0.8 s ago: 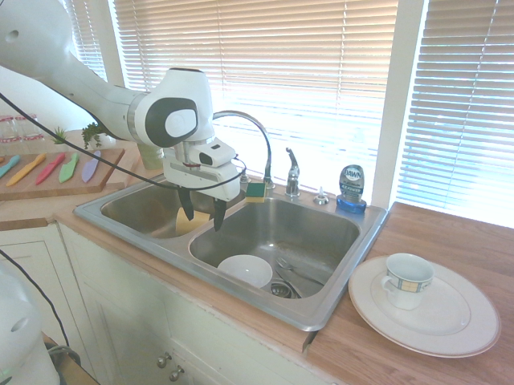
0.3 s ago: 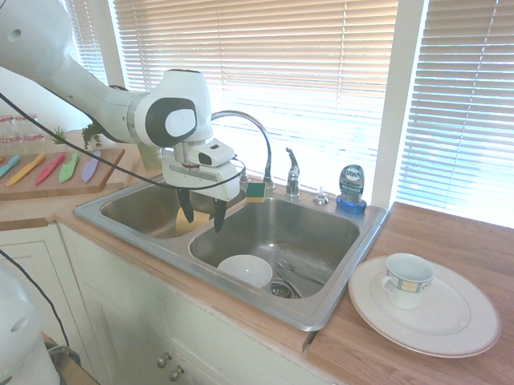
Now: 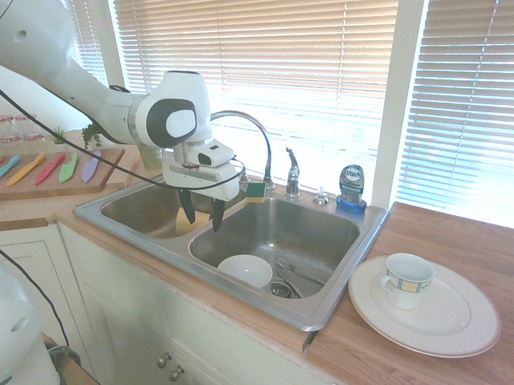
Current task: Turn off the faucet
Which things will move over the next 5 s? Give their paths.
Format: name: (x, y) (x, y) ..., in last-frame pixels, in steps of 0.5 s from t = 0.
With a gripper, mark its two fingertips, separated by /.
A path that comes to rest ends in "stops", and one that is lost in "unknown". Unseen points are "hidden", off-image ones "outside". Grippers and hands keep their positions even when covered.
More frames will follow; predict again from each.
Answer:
robot gripper: (192, 223)/(215, 232) (199, 224)/(212, 228) (214, 219)/(218, 220) (241, 192)/(244, 193) (268, 165)/(271, 166) (278, 150)/(280, 151) (284, 145)/(286, 146) (288, 148)/(290, 148) (288, 156)/(290, 157) (288, 164)/(290, 165) (285, 165)/(287, 166)

